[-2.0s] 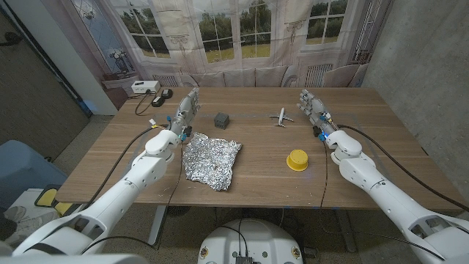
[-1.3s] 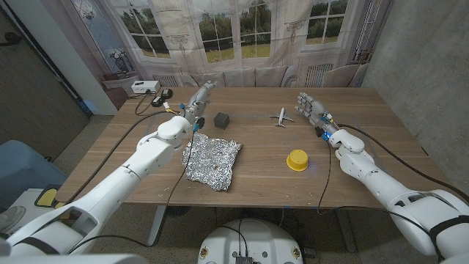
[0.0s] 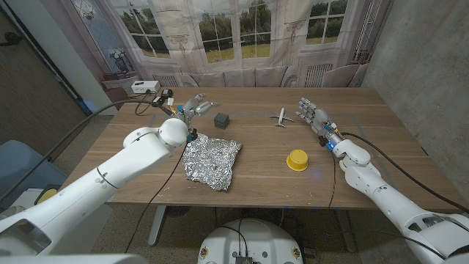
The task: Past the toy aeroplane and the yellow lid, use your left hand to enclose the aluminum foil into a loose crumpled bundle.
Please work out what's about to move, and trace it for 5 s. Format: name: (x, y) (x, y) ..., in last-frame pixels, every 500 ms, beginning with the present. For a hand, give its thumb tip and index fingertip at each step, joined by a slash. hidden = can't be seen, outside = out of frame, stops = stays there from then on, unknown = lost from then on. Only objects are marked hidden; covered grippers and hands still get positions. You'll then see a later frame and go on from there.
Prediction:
left robot hand: (204, 95)/(219, 104) (195, 98)/(214, 110) (187, 102)/(208, 115) (181, 106)/(203, 120) (179, 109)/(201, 125) (174, 111)/(198, 126) (170, 112)/(195, 126) (172, 115)/(195, 127) (178, 120)/(197, 130) (185, 124)/(199, 132) (193, 130)/(204, 136)

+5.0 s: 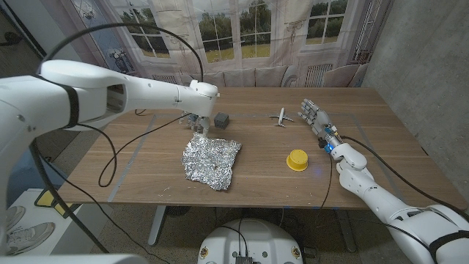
aluminum foil sheet: (211, 161) (211, 161) (211, 161) (211, 161) (213, 159) (215, 155) (221, 147) (225, 139) (226, 128) (225, 118) (225, 111)
left robot hand: (193, 130)/(204, 136) (193, 130)/(199, 136) (193, 130)/(197, 136) (195, 131)/(199, 136) (195, 131)/(198, 136) (196, 128)/(199, 133) (201, 119)/(206, 124) (205, 110)/(210, 115) (205, 100)/(210, 104) (201, 92)/(205, 96) (200, 88)/(204, 92)

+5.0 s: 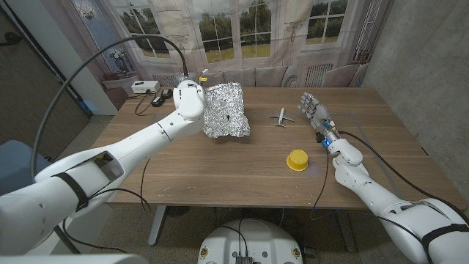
aluminum foil sheet: (225, 111) (224, 112) (222, 116) (220, 119) stops
left robot hand: (200, 88)/(204, 92) (201, 90)/(205, 94) (200, 94)/(206, 97) (199, 97)/(207, 101) (199, 95)/(209, 101) (195, 92)/(209, 102) (194, 94)/(212, 102) (200, 94)/(221, 98) (207, 98)/(231, 109) (207, 103)/(229, 115) (209, 107)/(230, 119)

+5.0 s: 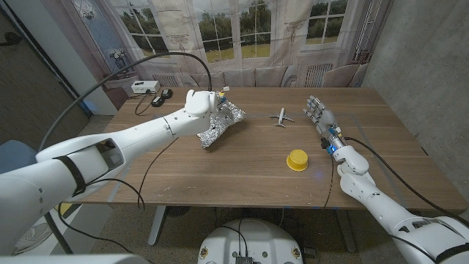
aluminum foil sheet: (218, 122) (218, 121) (215, 123) (210, 123) (209, 122) (210, 122) (214, 124) stops
left robot hand: (209, 107)/(230, 119) (208, 110)/(226, 121) (204, 111)/(219, 122) (200, 114)/(212, 122) (201, 114)/(211, 119) (202, 114)/(212, 118) (204, 114)/(218, 120) (204, 109)/(226, 117) (203, 105)/(224, 114) (200, 102)/(220, 110) (199, 101)/(221, 109)

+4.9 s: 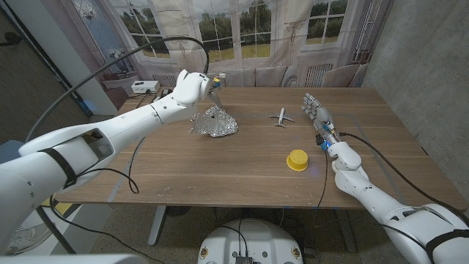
aluminum foil sheet: (215, 123) (215, 123) (215, 124) (215, 124) (216, 124) (219, 124) (221, 124) (221, 124) (221, 124) (226, 121) (226, 123)
left robot hand: (199, 100)/(221, 108) (199, 103)/(218, 111) (199, 110)/(217, 115) (199, 117)/(215, 118) (201, 121)/(216, 119) (205, 123)/(217, 118) (209, 124)/(217, 117) (210, 124)/(218, 117) (210, 125)/(216, 118) (214, 125)/(221, 118) (211, 122)/(220, 121)

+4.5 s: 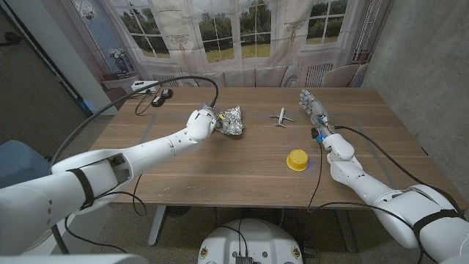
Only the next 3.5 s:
left robot hand: (214, 125)/(221, 118) (211, 122)/(220, 121) (207, 119)/(219, 123) (204, 113)/(220, 122) (208, 105)/(225, 115) (216, 96)/(229, 104) (211, 87)/(223, 90) (205, 82)/(214, 79)

